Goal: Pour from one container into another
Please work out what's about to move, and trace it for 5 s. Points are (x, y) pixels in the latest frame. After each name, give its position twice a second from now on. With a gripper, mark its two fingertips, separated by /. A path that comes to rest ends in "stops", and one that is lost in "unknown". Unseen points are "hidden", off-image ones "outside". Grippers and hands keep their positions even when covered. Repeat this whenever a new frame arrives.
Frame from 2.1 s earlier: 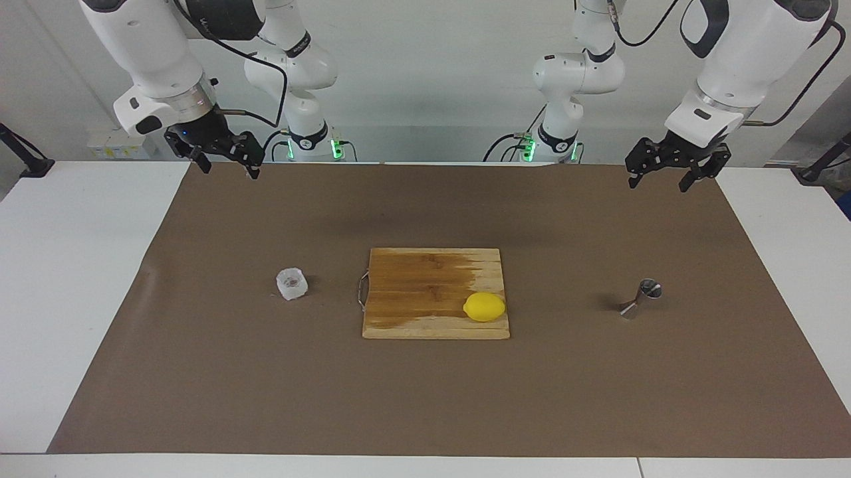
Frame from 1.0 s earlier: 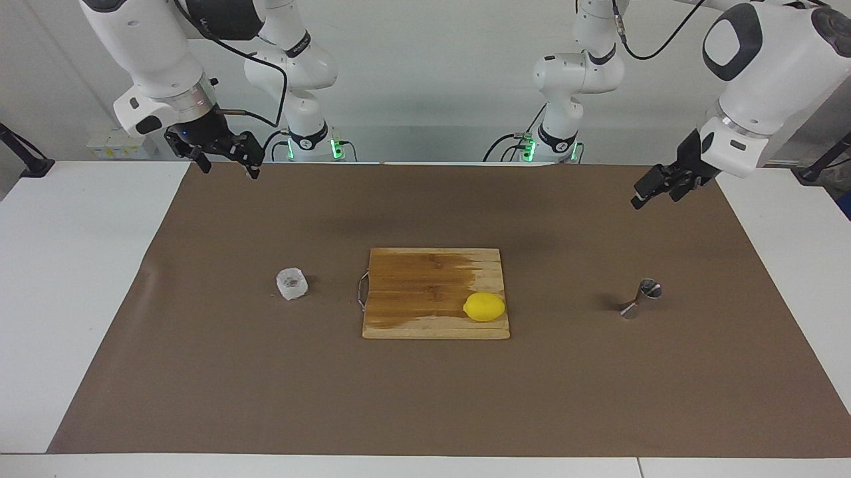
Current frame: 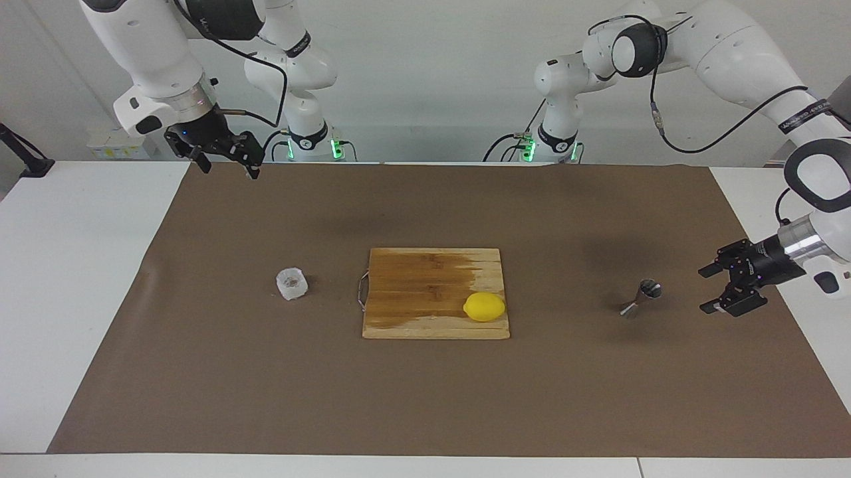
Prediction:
metal jigger: (641, 299) (641, 299) (641, 299) (641, 299) (640, 298) (637, 295) (636, 290) (585, 271) (509, 255) (452, 258) (432, 274)
robot's left gripper: (707, 308)/(704, 276) (709, 331)/(692, 295) (683, 324)/(664, 290) (646, 319)/(627, 286) (642, 314)/(623, 283) (633, 307)/(626, 296) (632, 303)/(627, 295) (578, 282)/(574, 274) (493, 264)/(491, 255) (440, 270)/(438, 262) (425, 286)/(422, 278)

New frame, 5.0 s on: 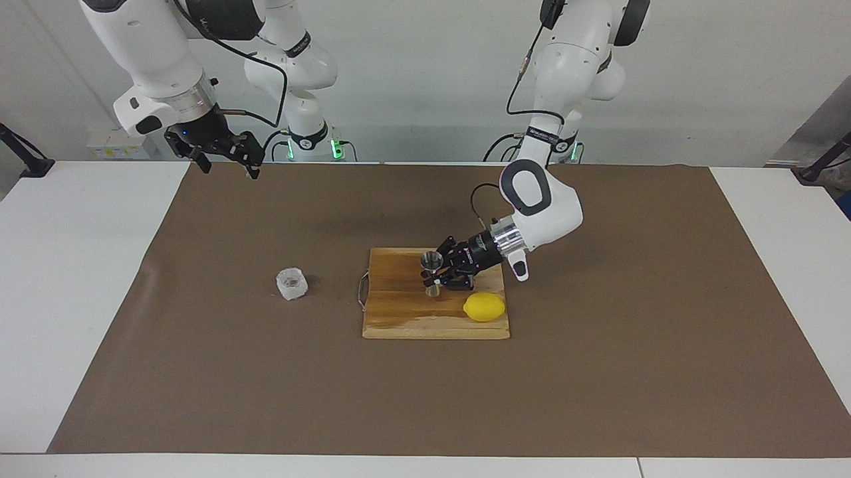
robot's left gripper: (425, 286)/(423, 278) (427, 290)/(424, 282) (430, 291)/(427, 284) (438, 299)/(427, 275) (454, 304)/(441, 273) (477, 293)/(468, 266) (507, 297)/(508, 275) (549, 295)/(564, 278) (592, 278)/(620, 268) (634, 251)/(671, 250) (657, 209)/(702, 211)
robot's right gripper: (210, 169)/(255, 175) (210, 169)/(255, 175) (210, 169)/(255, 175) (210, 169)/(255, 175) (210, 169)/(255, 175) (210, 169)/(255, 175) (209, 169)/(254, 174) (209, 194)/(252, 173) (214, 263)/(238, 228) (253, 295)/(267, 260) (279, 303)/(289, 269)

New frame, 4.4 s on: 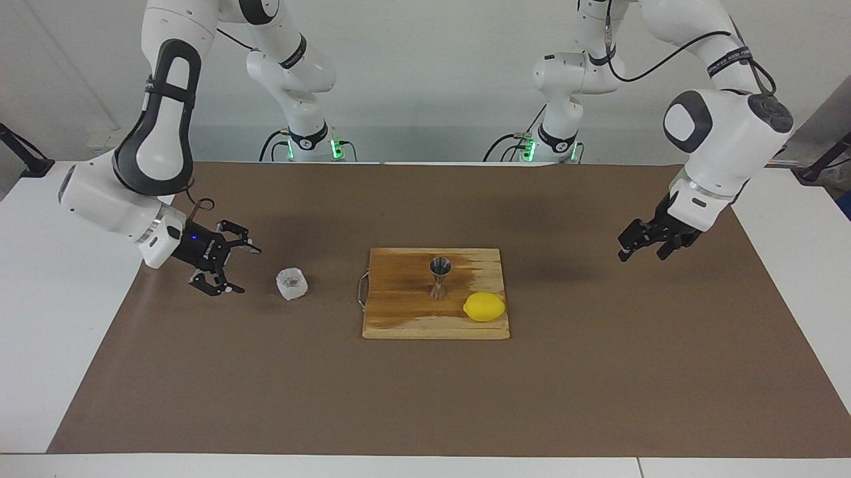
small translucent cup: (291, 283) (291, 283) (291, 283) (291, 284) (300, 285) (344, 277) (392, 264) (411, 259) stops
robot's left gripper: (625, 258)/(661, 257) (653, 218)/(697, 220) (650, 190)/(696, 193) (633, 185)/(678, 189) stops
robot's right gripper: (244, 290)/(260, 255) (275, 305)/(284, 271) (290, 300)/(297, 267) (297, 302)/(302, 279) (304, 300)/(307, 282) (344, 297)/(350, 278) (403, 279)/(408, 260) (408, 276)/(410, 259) (411, 275)/(412, 259) stops

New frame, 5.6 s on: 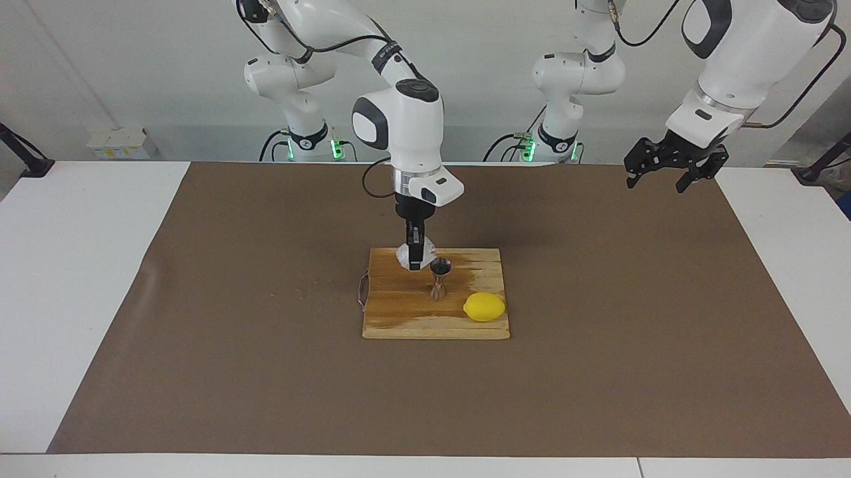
small translucent cup: (416, 255) (419, 256) (422, 256) (422, 257) (419, 258) (421, 258) (374, 276) (314, 277) (292, 281) stops
robot's right gripper: (415, 269)/(414, 255) (418, 270)/(417, 257) (421, 269)/(419, 256) (421, 270)/(418, 256) (418, 272)/(417, 258) (422, 274)/(425, 259) (373, 295)/(379, 277) (318, 295)/(324, 277) (293, 293)/(298, 277) (297, 300)/(303, 274) (286, 285)/(298, 251)

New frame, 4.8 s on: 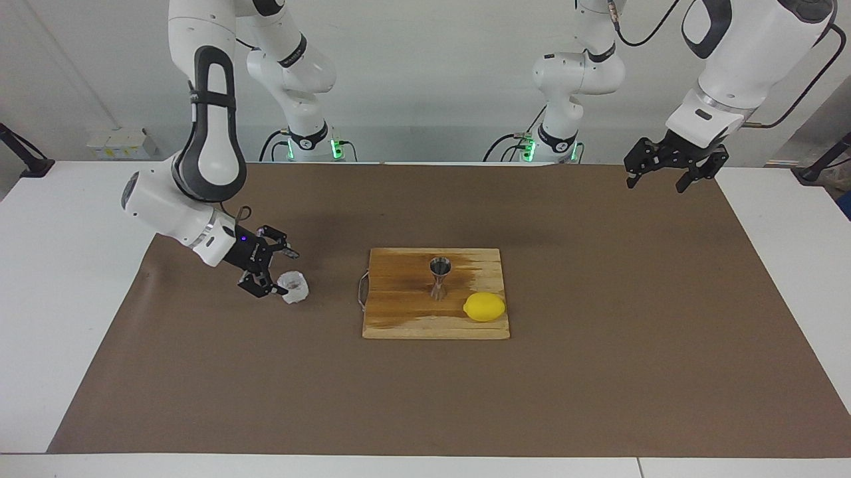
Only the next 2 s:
robot's right gripper: (288, 293)/(297, 259) (287, 283)/(305, 250) (293, 267)/(327, 247) (269, 227)/(312, 228) (227, 176)/(272, 180)

